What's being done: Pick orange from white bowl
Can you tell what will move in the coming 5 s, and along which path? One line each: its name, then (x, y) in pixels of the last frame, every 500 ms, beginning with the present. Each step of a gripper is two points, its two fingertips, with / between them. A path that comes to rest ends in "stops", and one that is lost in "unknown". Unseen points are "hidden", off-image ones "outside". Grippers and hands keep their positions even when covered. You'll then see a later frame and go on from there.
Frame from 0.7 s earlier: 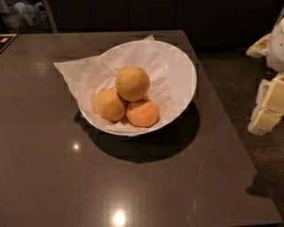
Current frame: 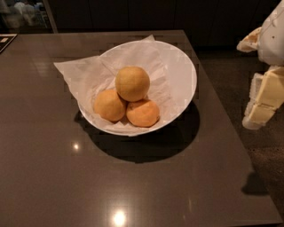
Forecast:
robot gripper: (250, 126)/(238, 48) (233, 118)/(219, 39) (217, 110)/(201, 30) (200, 103)/(184, 26) (182, 96)/(168, 32) (165, 90)/(153, 38) (154, 90)/(143, 45) (149, 95)/(139, 54) (144, 99)/(137, 62) (140, 102)/(136, 68) (138, 99)/(135, 70)

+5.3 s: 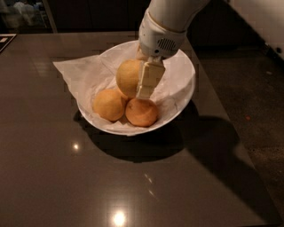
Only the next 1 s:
yellowish orange: (134, 78) (148, 77) (160, 79)
robot gripper: (142, 97)/(138, 63) (155, 98)/(150, 57) (168, 105)/(160, 56)

